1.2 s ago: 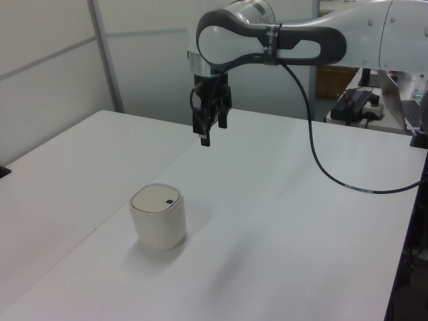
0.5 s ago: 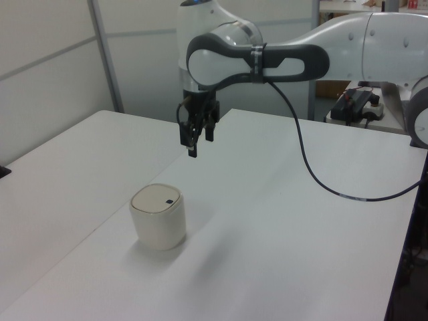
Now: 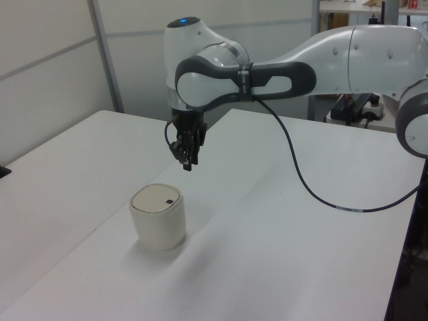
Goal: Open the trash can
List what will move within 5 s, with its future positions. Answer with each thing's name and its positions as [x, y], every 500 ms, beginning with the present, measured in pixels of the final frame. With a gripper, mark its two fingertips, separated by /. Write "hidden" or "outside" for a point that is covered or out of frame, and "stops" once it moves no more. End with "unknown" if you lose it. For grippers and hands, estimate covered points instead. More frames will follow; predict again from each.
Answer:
small white trash can: [158, 217] [158, 217] [158, 217] [157, 217] [157, 216] [155, 212] [154, 208] stops
gripper: [195, 163]/[188, 170] [178, 182]/[177, 182] [173, 193]/[173, 194] [172, 201]/[172, 201] [170, 199]/[170, 200] [184, 163]/[171, 174] [206, 140]/[185, 159] [217, 134]/[198, 152] [219, 133]/[199, 152] [220, 132]/[200, 151] [224, 129]/[204, 147]

